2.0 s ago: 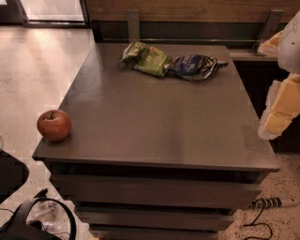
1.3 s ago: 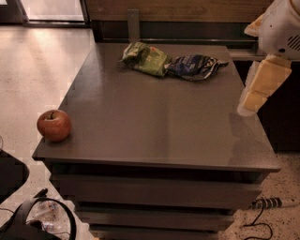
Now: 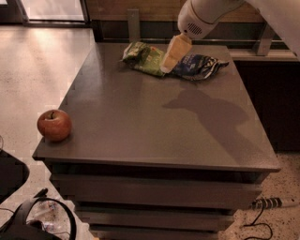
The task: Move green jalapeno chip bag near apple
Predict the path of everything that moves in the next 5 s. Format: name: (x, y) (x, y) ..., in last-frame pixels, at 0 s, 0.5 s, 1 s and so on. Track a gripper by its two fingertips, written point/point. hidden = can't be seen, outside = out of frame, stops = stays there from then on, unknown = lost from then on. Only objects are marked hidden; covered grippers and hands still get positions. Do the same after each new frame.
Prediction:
robot gripper: (165, 70)/(179, 26) (161, 72)/(175, 28) (153, 73)/(167, 33) (143, 75)/(157, 39) (138, 75)/(151, 45) (135, 74)/(146, 51) (137, 69)/(142, 59) (137, 69)/(140, 60) stops

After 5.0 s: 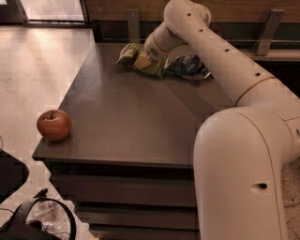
green jalapeno chip bag: (143, 60) (143, 60) (143, 60) (143, 58) (144, 52) (145, 47) (150, 40) (154, 38) (161, 40) (160, 54) (148, 74)
robot gripper: (136, 68)/(139, 61) (136, 68)/(139, 61) (136, 68)/(139, 61) (137, 67)/(139, 59) (137, 61)/(140, 53) (138, 55)/(141, 48) (141, 50)/(143, 42) (145, 49)/(148, 41) (152, 52)/(154, 44) (150, 65)/(152, 56) (137, 85)/(141, 75)

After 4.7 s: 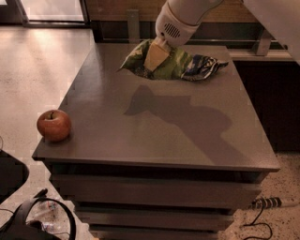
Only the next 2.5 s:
green jalapeno chip bag: (157, 61) (143, 80) (132, 91) (122, 96) (117, 98) (109, 117)
robot gripper: (146, 73)/(150, 63) (133, 91)/(137, 81) (121, 102)/(125, 91) (111, 109)/(115, 98) (107, 111)/(110, 99) (102, 119)/(113, 85)

